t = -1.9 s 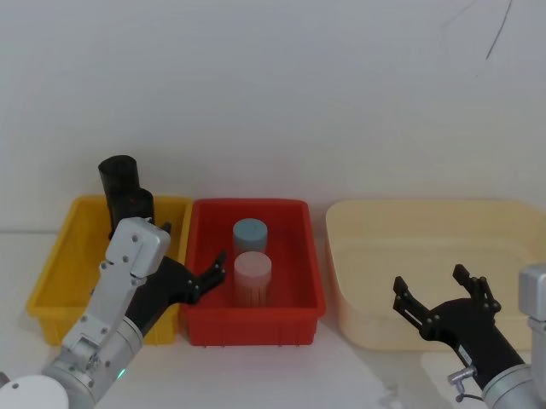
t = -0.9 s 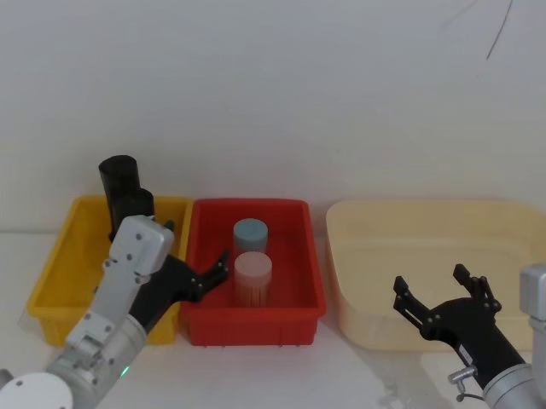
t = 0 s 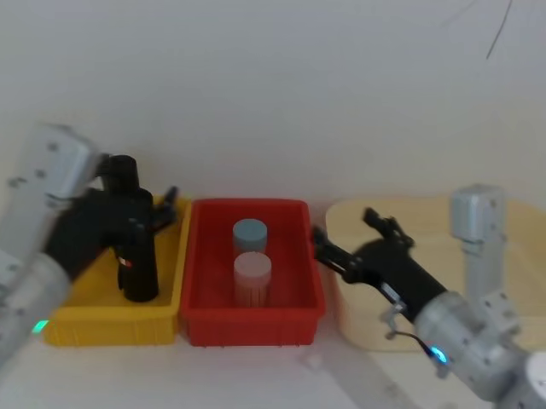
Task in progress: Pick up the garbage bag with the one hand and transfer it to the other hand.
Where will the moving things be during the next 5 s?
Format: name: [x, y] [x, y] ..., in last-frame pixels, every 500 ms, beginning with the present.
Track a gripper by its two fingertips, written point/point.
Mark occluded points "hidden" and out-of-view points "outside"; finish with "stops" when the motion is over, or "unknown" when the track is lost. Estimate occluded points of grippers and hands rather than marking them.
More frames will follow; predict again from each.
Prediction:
robot's left gripper: [109, 156]/[173, 190] outside/[63, 191] outside/[51, 195] [48, 181]/[103, 201] [87, 198]/[137, 215] [110, 203]/[158, 221] [113, 208]/[161, 226] [119, 207]/[166, 226] stops
robot's right gripper: [315, 230]/[366, 211] [242, 213]/[289, 191] [225, 217]/[271, 194] [234, 229]/[278, 207] [256, 238]/[299, 218] [277, 239]/[320, 222] [286, 242]/[328, 225] [278, 248]/[319, 229] [252, 256]/[291, 231] [235, 260]/[274, 234] [231, 267]/[268, 239]

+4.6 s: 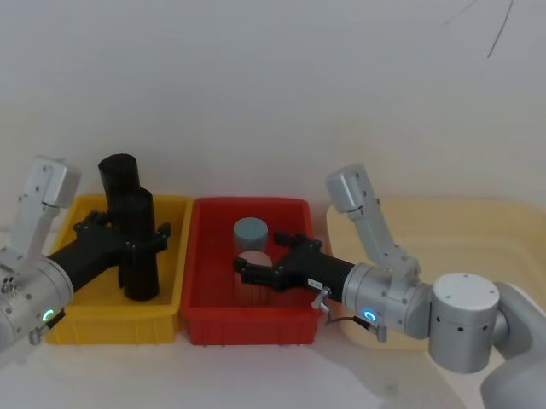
black garbage bag roll: [136, 245] [136, 245] [136, 245] [141, 246] [171, 203] [207, 150] [243, 96] [335, 86] [371, 109] [382, 118] [385, 121]
toothpick jar with pink lid: [253, 279] [253, 279] [253, 279] [252, 279] [270, 250] [293, 212] [317, 175] [398, 167] [460, 201] [474, 254] [473, 255]
robot's left gripper: [122, 206]/[169, 226] [122, 206]/[169, 226] [124, 207]/[167, 225] [133, 210]/[159, 221] [137, 204]/[160, 214] [166, 138]/[191, 151] [240, 55]/[265, 71] [332, 46]/[356, 61] [370, 71]/[392, 84] [382, 82]/[404, 95] [385, 84]/[407, 98]
robot's right gripper: [235, 260]/[272, 233] [230, 270]/[267, 241] [230, 276]/[263, 249] [234, 274]/[257, 254] [233, 270]/[257, 251] [244, 214]/[270, 194] [302, 162]/[331, 141] [380, 155]/[414, 136] [444, 182]/[481, 163] [461, 201]/[514, 175] [431, 188]/[482, 162]

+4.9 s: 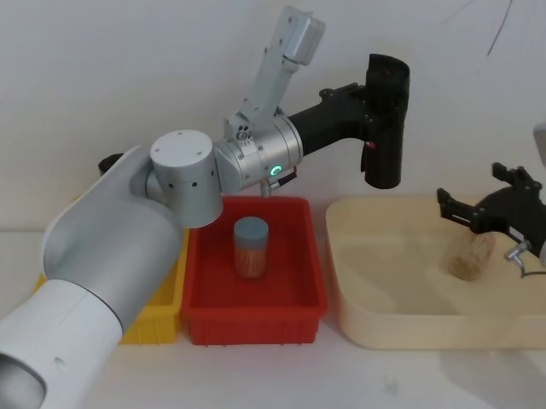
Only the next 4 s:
black garbage bag roll: [385, 121] [386, 123] [386, 123] [386, 123] [386, 122] [385, 122] [408, 125] [462, 133] [450, 199]
robot's left gripper: [385, 84]/[406, 97] [386, 85]/[408, 98] [386, 86]/[408, 99] [386, 86]/[408, 99] [386, 86]/[408, 99] [385, 85]/[409, 99] [376, 80]/[418, 105] stops
robot's right gripper: [440, 193]/[492, 167] [390, 174]/[440, 150] [367, 168]/[416, 143] [354, 155]/[404, 129] [358, 144]/[389, 128] [360, 142]/[385, 128] [375, 143]/[401, 130] [436, 150]/[464, 141] [487, 163]/[542, 153]

